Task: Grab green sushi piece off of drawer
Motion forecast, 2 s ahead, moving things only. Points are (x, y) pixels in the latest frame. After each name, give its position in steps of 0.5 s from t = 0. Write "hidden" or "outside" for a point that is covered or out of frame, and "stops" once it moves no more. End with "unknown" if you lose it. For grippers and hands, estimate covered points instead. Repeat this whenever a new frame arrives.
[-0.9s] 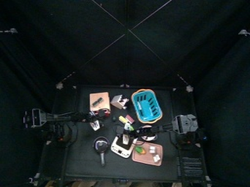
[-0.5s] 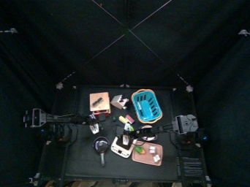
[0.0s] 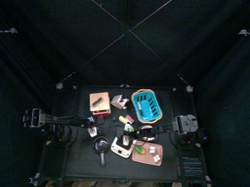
robot's left gripper: (99, 130) (99, 129) (98, 125) (94, 109) (94, 104)

